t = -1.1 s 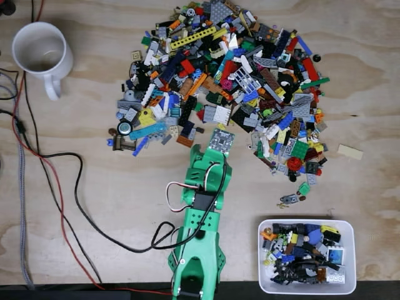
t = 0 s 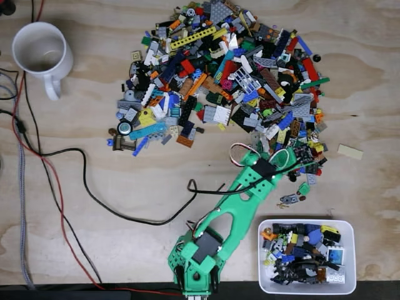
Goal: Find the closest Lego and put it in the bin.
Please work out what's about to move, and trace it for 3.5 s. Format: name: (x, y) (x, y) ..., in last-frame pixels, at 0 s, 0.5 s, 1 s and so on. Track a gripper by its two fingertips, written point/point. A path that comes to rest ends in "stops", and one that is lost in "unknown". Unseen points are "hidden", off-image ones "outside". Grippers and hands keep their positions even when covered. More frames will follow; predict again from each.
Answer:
gripper: (254, 187)/(251, 174) (268, 200)/(270, 187) (277, 208)/(278, 196) (283, 210)/(283, 204) (270, 197)/(269, 191) (299, 206)/(299, 200) (320, 263)/(323, 250) (290, 179)/(283, 168)

